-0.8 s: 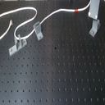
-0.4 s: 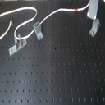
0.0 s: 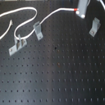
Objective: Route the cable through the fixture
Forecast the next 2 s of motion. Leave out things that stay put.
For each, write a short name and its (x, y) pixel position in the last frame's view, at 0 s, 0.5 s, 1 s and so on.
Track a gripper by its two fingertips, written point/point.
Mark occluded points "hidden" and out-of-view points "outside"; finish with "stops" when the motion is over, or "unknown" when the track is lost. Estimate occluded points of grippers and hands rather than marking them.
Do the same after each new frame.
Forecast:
white cable: (35, 29) (37, 27) (40, 24) stops
robot gripper: (98, 1)/(100, 0) (95, 5)/(97, 4) (94, 13)/(95, 12) (90, 16)/(92, 14) (88, 17)/(90, 15)

